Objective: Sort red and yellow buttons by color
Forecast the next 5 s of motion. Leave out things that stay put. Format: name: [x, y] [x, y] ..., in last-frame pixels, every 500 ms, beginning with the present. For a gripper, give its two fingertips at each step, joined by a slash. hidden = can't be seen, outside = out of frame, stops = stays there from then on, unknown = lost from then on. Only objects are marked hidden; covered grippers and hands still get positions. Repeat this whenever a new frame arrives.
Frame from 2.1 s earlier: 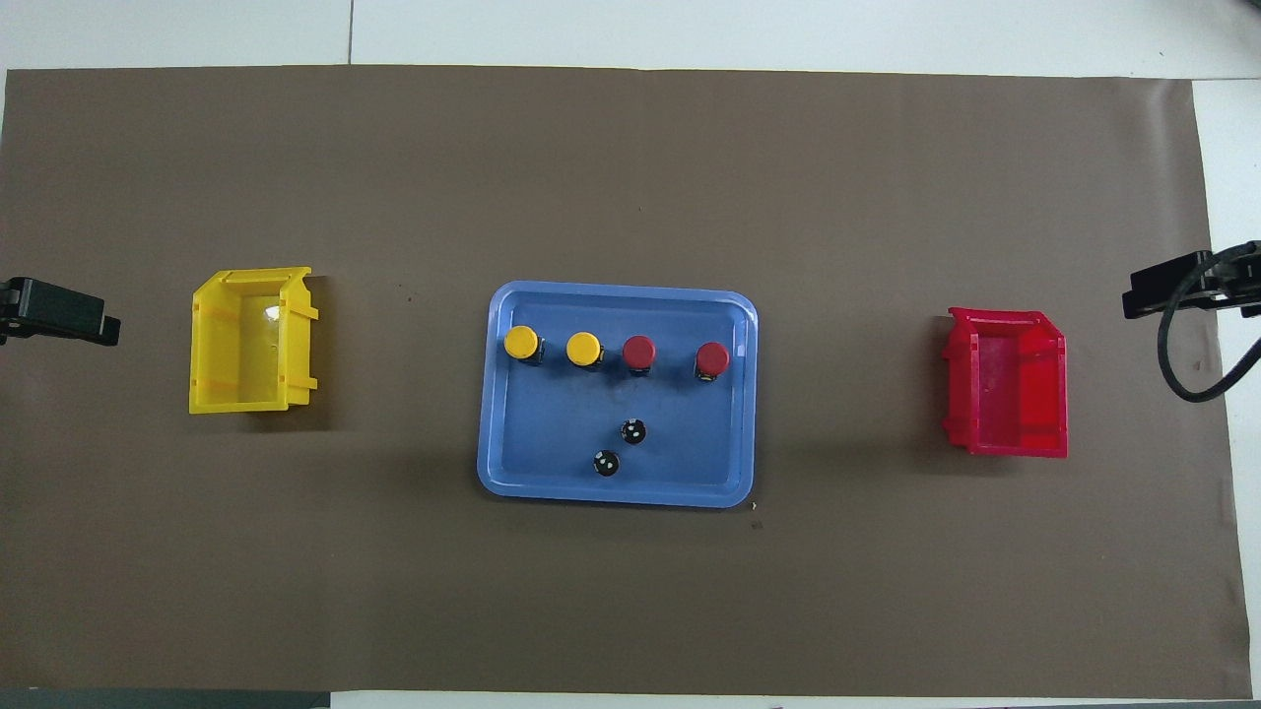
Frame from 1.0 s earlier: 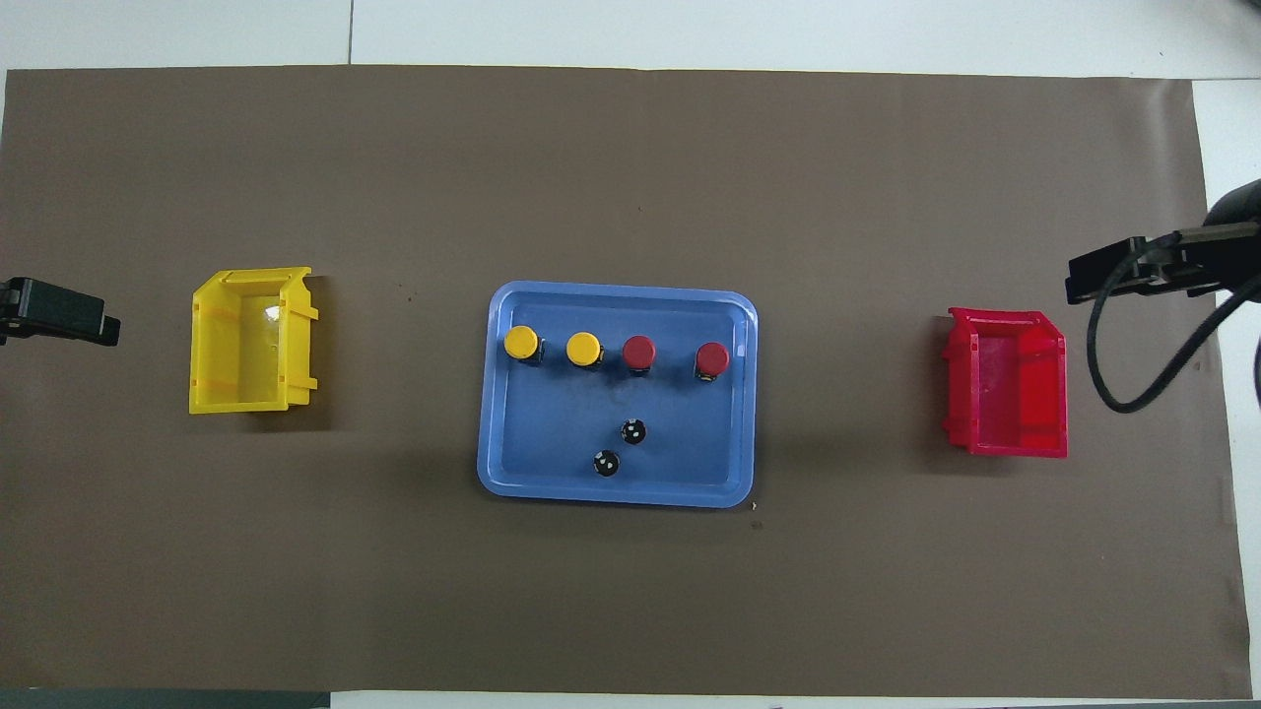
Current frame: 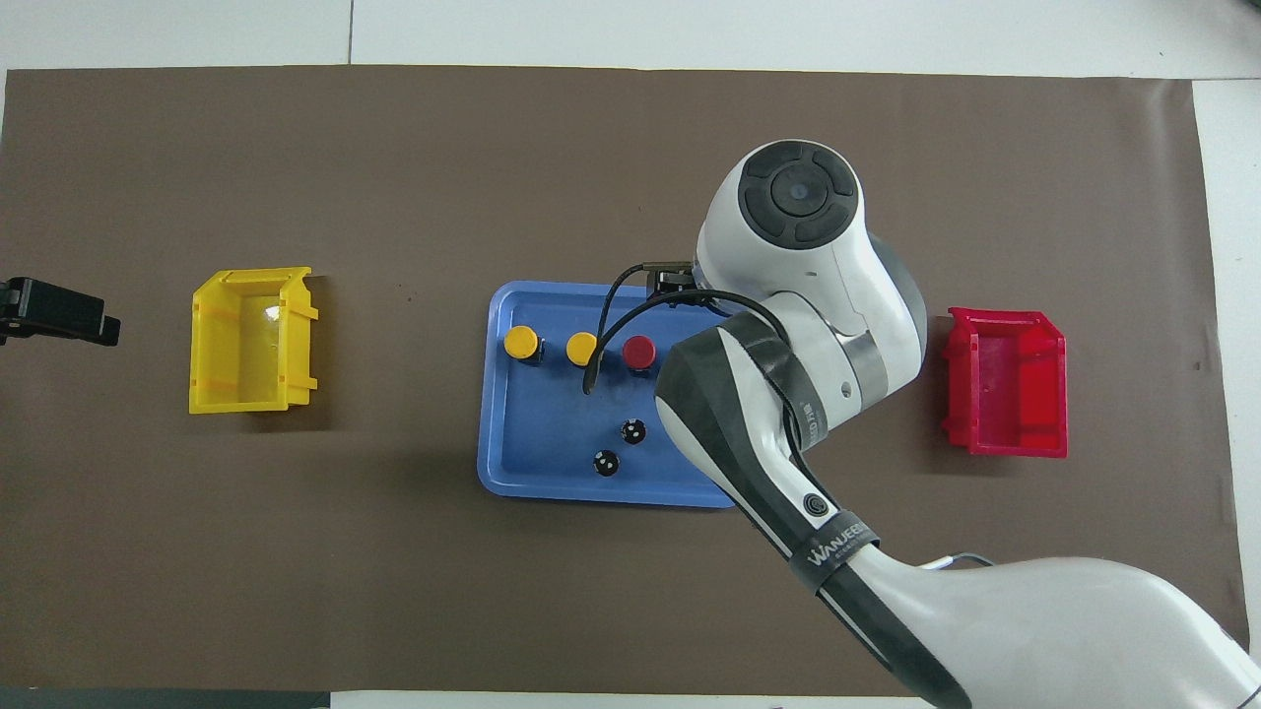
red button: hidden hidden hidden hidden hidden [850, 328] [1026, 367] [1018, 399] [1011, 412] [1007, 422] [1007, 425]
yellow button: [522, 343] [522, 343] [522, 343] [522, 343] [522, 343] [522, 343] [522, 343] hidden hidden hidden [207, 323]
robot's left gripper: [104, 331]/outside [104, 331]/outside [105, 331]/outside [108, 331]/[2, 330] [89, 324]/outside [169, 297]/[61, 300] [506, 341]/[426, 352] [541, 338]/[481, 347] [543, 335]/[492, 343] [512, 332]/[478, 338] [236, 306]/[196, 308]
robot's right gripper: [757, 305]/[679, 302] [750, 348]/[676, 347] [750, 359]/[684, 358] [733, 356]/[685, 355] [726, 350]/[695, 349] [905, 298]/[865, 300] [1067, 366]/[1032, 371] [1060, 389]/[1028, 396] [1039, 399]/[1009, 405] [1025, 415]/[996, 421] [1033, 414]/[991, 423]

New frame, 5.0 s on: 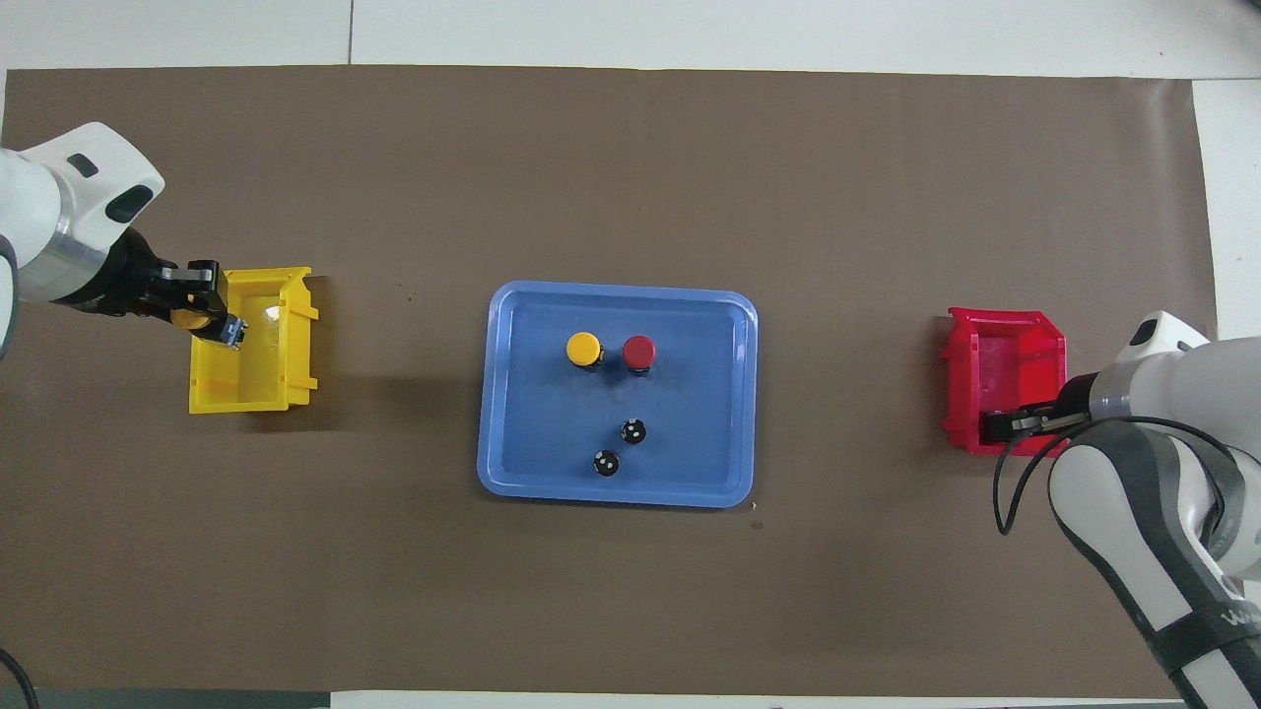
red button: [638, 354] [638, 354] [638, 354] [638, 354] [638, 354] hidden hidden [827, 325] [952, 350] [1031, 368] [1019, 368]
yellow button: [207, 323] [220, 337] [245, 353] [248, 354] [248, 354] [248, 354] [248, 354] [248, 354] hidden hidden [248, 354]
robot's left gripper: [229, 307]/[189, 309] [223, 321]/[187, 327] [251, 342]/[219, 347] [258, 344]/[225, 349] [224, 327]/[175, 333] [118, 332]/[19, 339] [120, 329]/[9, 328] [123, 311]/[12, 310] [429, 290]/[338, 304] [583, 316]/[509, 331] [610, 334]/[540, 348]
robot's right gripper: [1033, 414]/[991, 422] [1051, 390]/[1009, 399] [805, 315]/[750, 318] [663, 319]/[608, 319] [664, 333]/[611, 333] [668, 345]/[618, 345] [658, 348]/[626, 348] [720, 311]/[685, 309] [1049, 339]/[1011, 344] [1076, 361]/[1042, 368] [1048, 359]/[1017, 366]

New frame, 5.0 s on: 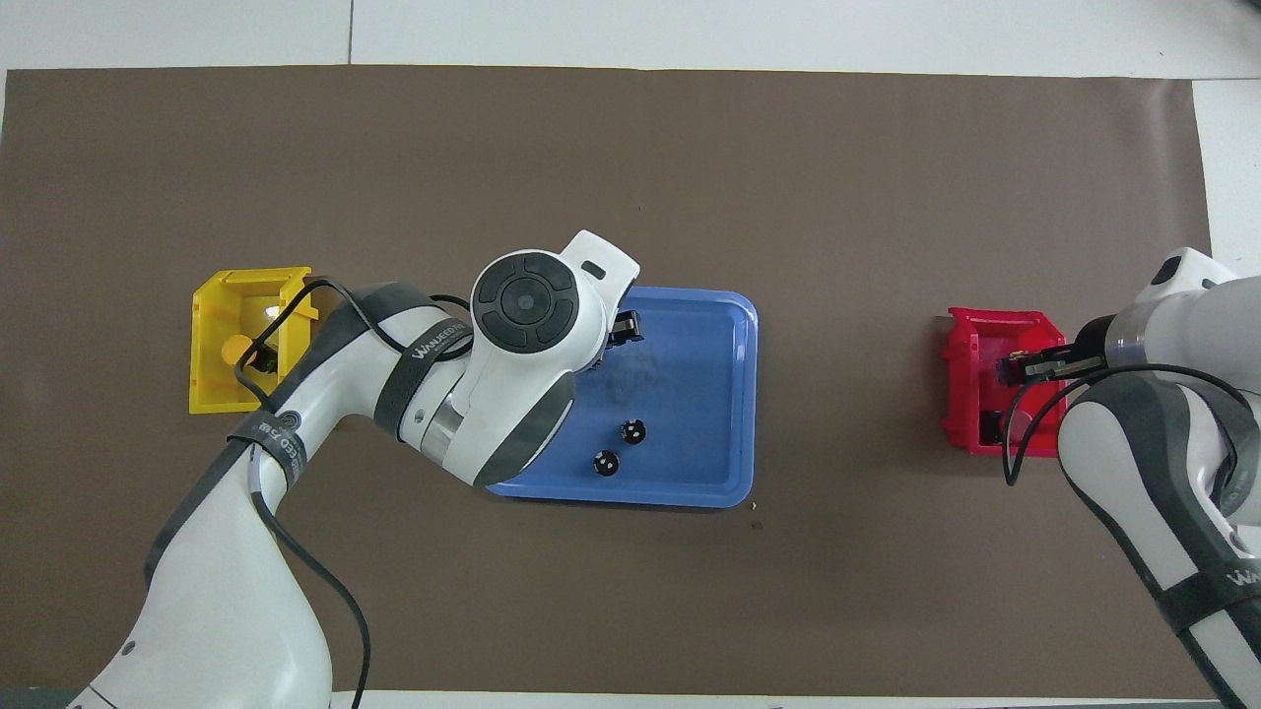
yellow button: hidden hidden [388, 288] [258, 276] [229, 279] [245, 295] stops
robot's left gripper: [610, 334]/[540, 349] [602, 339]/[572, 348] [481, 292]/[444, 300] [234, 255]/[198, 264] [242, 260]/[210, 273] [252, 280]/[223, 293] [254, 284]/[225, 297] [256, 287]/[226, 302] [265, 289]/[230, 305] [266, 268]/[204, 297] [205, 263]/[119, 284]
robot's right gripper: [1047, 359]/[1015, 366] [1024, 363]/[993, 370] [1027, 363]/[986, 372] [1046, 352]/[1002, 362] [1167, 310]/[1077, 330] outside/[1150, 315] [1249, 309]/[1139, 318] outside/[1169, 323] outside/[1160, 324] stops

